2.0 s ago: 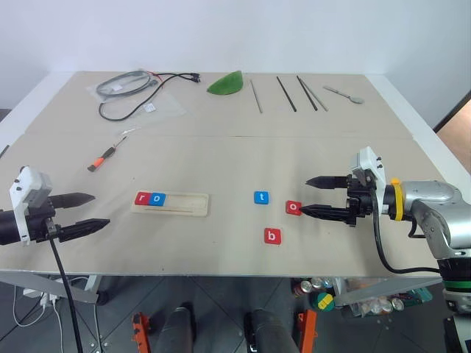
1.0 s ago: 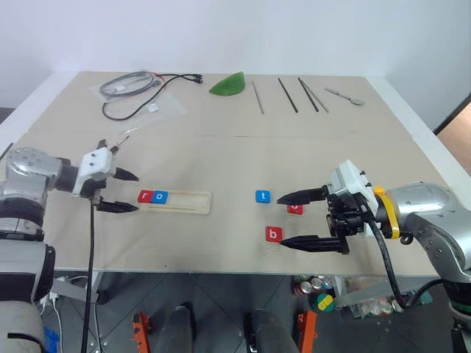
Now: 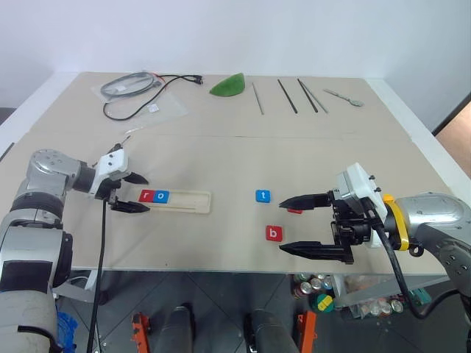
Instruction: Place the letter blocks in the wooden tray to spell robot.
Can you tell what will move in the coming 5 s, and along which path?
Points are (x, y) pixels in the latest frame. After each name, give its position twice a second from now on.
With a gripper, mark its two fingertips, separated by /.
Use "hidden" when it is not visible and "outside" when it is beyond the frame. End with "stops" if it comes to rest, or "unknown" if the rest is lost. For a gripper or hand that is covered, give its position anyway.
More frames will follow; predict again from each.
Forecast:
wooden tray: (174, 201) (179, 199) (183, 199) (197, 203) (206, 206) (217, 210) (217, 212) (217, 214) (218, 206) stops
red letter r block: (146, 196) (152, 194) (156, 196) (170, 199) (179, 201) (189, 204) (189, 205) (189, 206) (190, 199) stops
blue letter o block: (161, 196) (166, 195) (170, 195) (185, 199) (194, 202) (205, 205) (205, 206) (205, 208) (206, 201) stops
left gripper: (149, 183)/(150, 209) (152, 183)/(155, 208) (155, 187)/(157, 210) (167, 190)/(167, 214) (176, 192)/(175, 217) (188, 195)/(186, 219) (188, 196)/(186, 220) (188, 196)/(185, 221) (189, 190)/(187, 215) (185, 191)/(185, 217) (189, 189)/(189, 214)
right gripper: (278, 205)/(279, 246) (281, 203)/(279, 244) (281, 200)/(278, 241) (279, 198)/(276, 239) (275, 195)/(271, 236) (271, 193)/(267, 234) (267, 192)/(264, 232) (263, 191)/(261, 231) (260, 190)/(258, 230) stops

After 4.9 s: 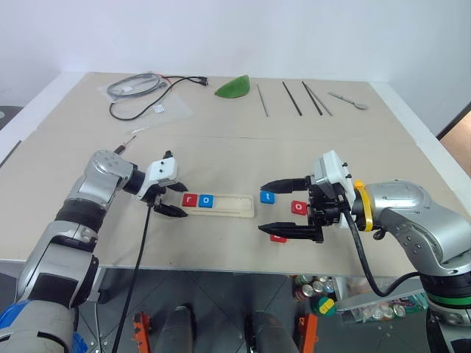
blue letter o block: (206, 201) (204, 202) (203, 203) (204, 202) (204, 201) (202, 201) (203, 203) (202, 202) (201, 202) (199, 203) (196, 203)
red letter b block: (278, 235) (276, 235) (276, 235) (277, 233) (274, 225) (270, 212) (237, 193) (223, 202) (218, 204) (215, 203) (211, 203)
left gripper: (188, 190)/(188, 215) (191, 187)/(191, 214) (198, 188)/(190, 227) (208, 192)/(206, 235) (199, 190)/(202, 231) (183, 185)/(189, 224) (177, 195)/(183, 230) (170, 208)/(177, 242) (173, 212)/(180, 246) (177, 213)/(184, 247) (178, 213)/(186, 249)
right gripper: (260, 188)/(258, 227) (262, 187)/(259, 225) (277, 210)/(273, 245) (279, 218)/(274, 250) (276, 213)/(271, 238) (272, 205)/(267, 220) (240, 186)/(236, 199) (225, 194)/(221, 208) (220, 196)/(218, 211) (215, 194)/(214, 210) (209, 192)/(208, 213)

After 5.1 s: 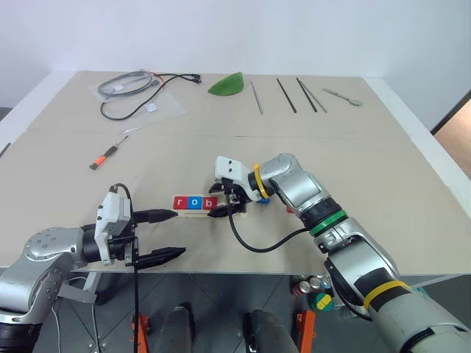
red letter o block: (294, 207) (298, 208) (293, 206) (293, 206) (294, 205) (291, 204) (258, 178) (241, 188) (225, 198) (222, 201) (218, 200)
left gripper: (178, 213)/(186, 249) (191, 213)/(197, 249) (202, 207)/(206, 246) (206, 195)/(214, 229) (210, 185)/(220, 216) (199, 181)/(210, 212) (180, 190)/(189, 221) (180, 192)/(190, 224) (180, 195)/(191, 227) stops
right gripper: (208, 192)/(207, 214) (238, 155)/(235, 183) (295, 177)/(288, 201) (296, 185)/(288, 208) (297, 192)/(288, 214) (294, 198)/(289, 210) (260, 171)/(257, 186) (243, 181)/(242, 195) (226, 190)/(227, 204) (222, 192)/(224, 207) (218, 192)/(220, 206)

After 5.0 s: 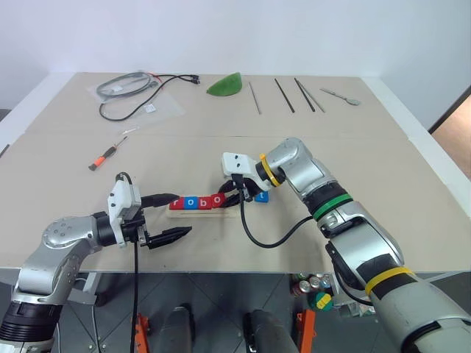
right gripper: (218, 192)/(220, 206) (219, 184)/(222, 212) (228, 168)/(227, 180) (219, 176)/(219, 178) (220, 186)/(222, 188) (221, 192)/(223, 194) (219, 192)/(221, 194) (218, 193)/(220, 196) (219, 188)/(221, 190) (219, 192)/(221, 194) (222, 192)/(224, 195)

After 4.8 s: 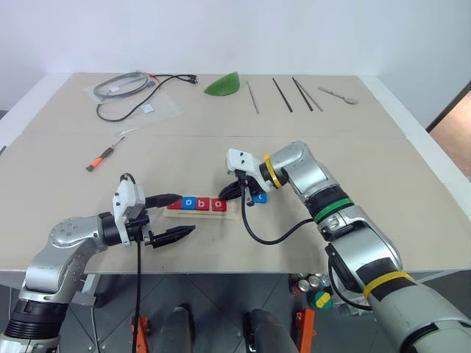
blue letter t block: (259, 196) (260, 196) (260, 196) (258, 196) (258, 196) (259, 195) (257, 196) (248, 199) (235, 202) (231, 203) (228, 203)
left gripper: (183, 196)/(196, 227) (183, 196)/(196, 226) (189, 194)/(200, 225) (200, 190)/(209, 222) (200, 183)/(210, 213) (194, 173)/(208, 200) (189, 163)/(206, 187) (183, 170)/(200, 195) (177, 188)/(192, 215) stops
right gripper: (219, 196)/(221, 199) (228, 186)/(229, 189) (252, 170)/(251, 181) (270, 169)/(267, 191) (268, 180)/(265, 205) (261, 187)/(258, 205) (258, 190)/(255, 203) (249, 192)/(246, 206) (235, 195)/(234, 210) (231, 195)/(231, 210) (227, 195)/(228, 210)

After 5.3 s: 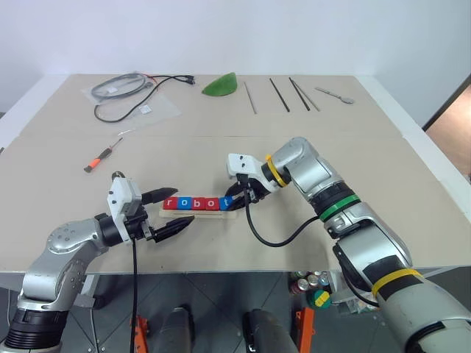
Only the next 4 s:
left gripper: (178, 190)/(194, 216) (178, 188)/(196, 214) (180, 187)/(197, 213) (179, 187)/(196, 213) (178, 188)/(195, 215) (177, 189)/(194, 216) (176, 189)/(192, 215) (173, 185)/(189, 211) (170, 181)/(186, 207)
right gripper: (225, 195)/(227, 210) (220, 194)/(222, 209) (219, 193)/(221, 210) (216, 190)/(219, 214) (213, 190)/(215, 206) (211, 191)/(211, 199) (209, 192)/(210, 194) (211, 182)/(212, 185) (213, 173)/(213, 176)

